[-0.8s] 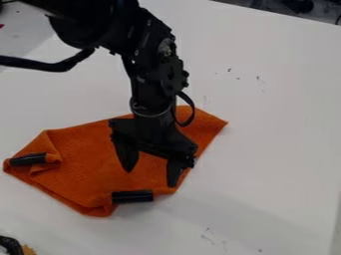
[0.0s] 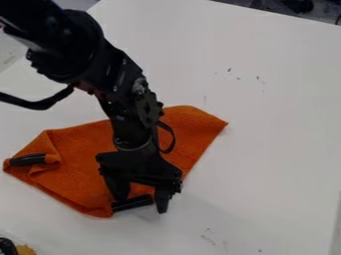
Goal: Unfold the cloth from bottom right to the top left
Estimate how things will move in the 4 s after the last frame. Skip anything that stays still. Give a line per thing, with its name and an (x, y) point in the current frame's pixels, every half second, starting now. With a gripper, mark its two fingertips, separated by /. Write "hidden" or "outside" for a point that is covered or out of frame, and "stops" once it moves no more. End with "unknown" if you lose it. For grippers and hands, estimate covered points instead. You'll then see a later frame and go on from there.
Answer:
orange cloth: (113, 158) (113, 152) (112, 148) (107, 138) (100, 129) (99, 131) (99, 130) (101, 119) (98, 106)
black robot gripper: (121, 202)/(161, 213) (130, 187)/(152, 191) (136, 140)/(145, 142) (121, 86)/(129, 87) (105, 72)/(113, 72) (103, 71)/(116, 73) (101, 62)/(123, 70) (103, 51)/(124, 63) (91, 36)/(111, 48)

